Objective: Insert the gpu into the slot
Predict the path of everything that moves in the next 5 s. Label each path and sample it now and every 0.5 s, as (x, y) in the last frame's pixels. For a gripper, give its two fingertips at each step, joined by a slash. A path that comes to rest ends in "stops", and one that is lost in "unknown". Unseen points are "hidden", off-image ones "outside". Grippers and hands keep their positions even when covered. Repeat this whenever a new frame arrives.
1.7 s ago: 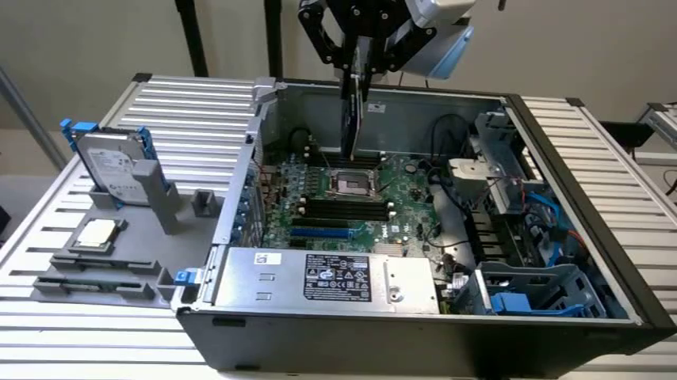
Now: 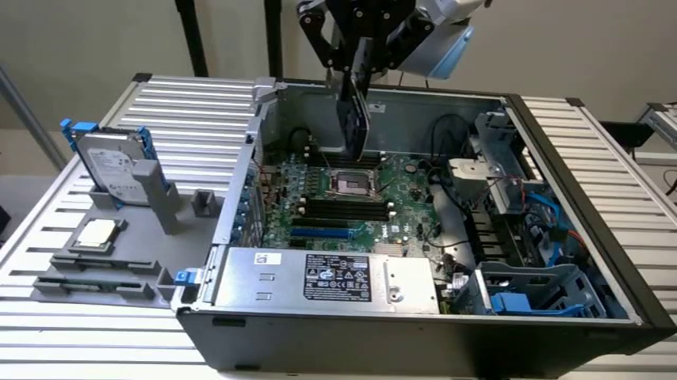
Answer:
graphics card: (352, 107) (352, 107) (351, 107) (351, 107) (350, 108) (350, 109) (350, 110) (350, 112) (350, 113) (350, 117) (350, 120)
gripper: (357, 95)/(343, 95) (356, 95)/(342, 96) (355, 96)/(342, 97) (354, 96)/(341, 98) (353, 98)/(341, 100) (354, 99)/(343, 103) (355, 101)/(345, 105) (358, 103)/(348, 108) (360, 105)/(351, 110) (361, 107)/(354, 113) (361, 110)/(355, 117)

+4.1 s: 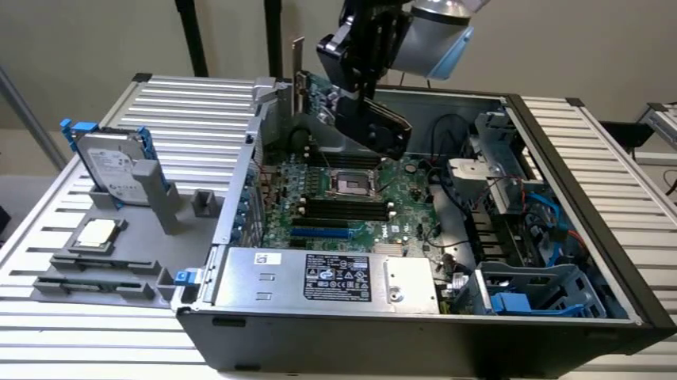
graphics card: (350, 114) (350, 117) (350, 121) (350, 125) (349, 129) (348, 134) (346, 139) (345, 145) (342, 154) (339, 164) (336, 173)
gripper: (360, 105)/(352, 111) (361, 107)/(354, 114) (361, 110)/(355, 117) (360, 114)/(355, 121) (359, 118)/(355, 126) (357, 123)/(355, 131) (355, 129)/(355, 137) (353, 136)/(353, 144) (351, 145)/(350, 153) (348, 154)/(348, 163) (346, 163)/(346, 172)

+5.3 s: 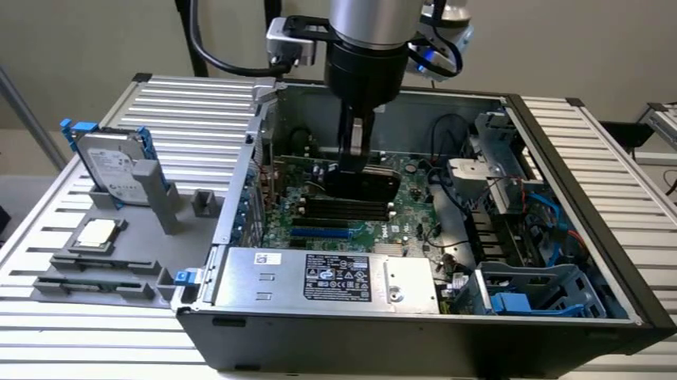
graphics card: (334, 178) (330, 185) (327, 191) (325, 196) (324, 201) (322, 204) (321, 206) (320, 208) stops
gripper: (345, 169)/(345, 178) (341, 175)/(340, 184) (336, 180)/(335, 189) (335, 185)/(334, 194) (334, 190)/(334, 199) (333, 194)/(332, 203) (331, 198)/(330, 207) (329, 201)/(328, 210) stops

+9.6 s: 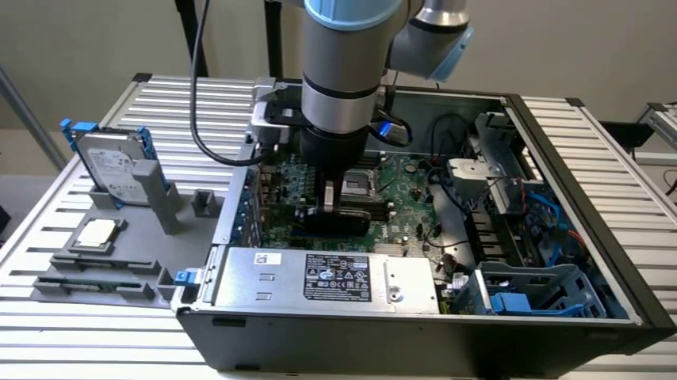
gripper: (322, 211)/(322, 220) (322, 213)/(322, 222) (322, 212)/(321, 223) (322, 205)/(322, 219) (322, 195)/(322, 208) (321, 191)/(321, 199) (318, 196)/(318, 196) (316, 200)/(316, 200) stops

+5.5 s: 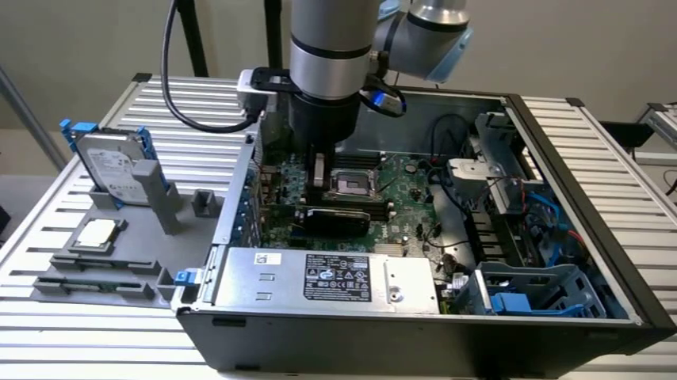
gripper: (314, 195)/(314, 195) (308, 194)/(308, 195) (301, 194)/(301, 194) (294, 194)/(294, 194) (287, 195)/(287, 195) (280, 195)/(280, 196) (273, 195)/(273, 196) (270, 193)/(270, 193) stops

